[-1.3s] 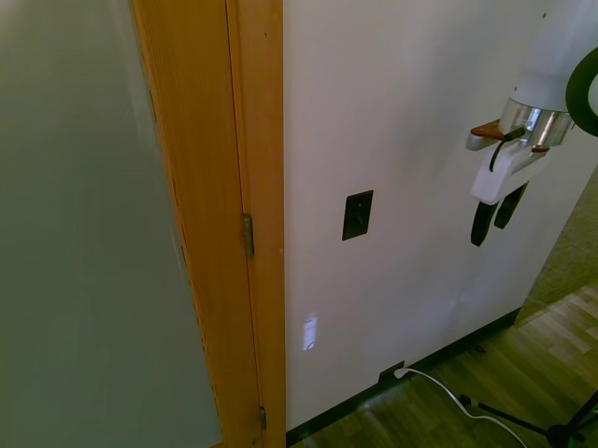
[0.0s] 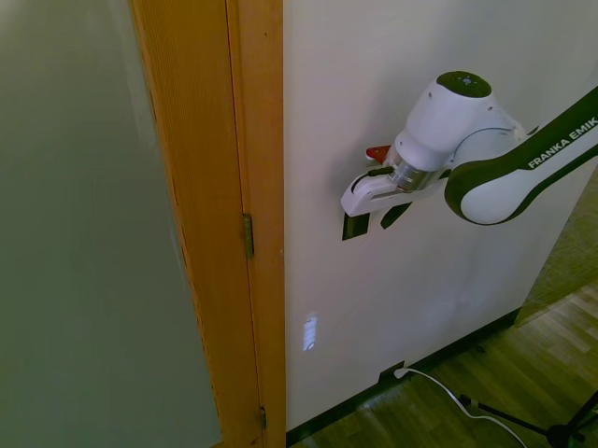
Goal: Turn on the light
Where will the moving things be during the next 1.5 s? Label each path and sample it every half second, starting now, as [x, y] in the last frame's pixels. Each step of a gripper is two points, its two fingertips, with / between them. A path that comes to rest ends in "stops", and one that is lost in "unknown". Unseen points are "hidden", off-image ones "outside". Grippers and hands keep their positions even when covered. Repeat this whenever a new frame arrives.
robot gripper: [350, 234]/[384, 228] [349, 231]/[378, 225] [352, 229]/[367, 225] [356, 229]/[362, 228]

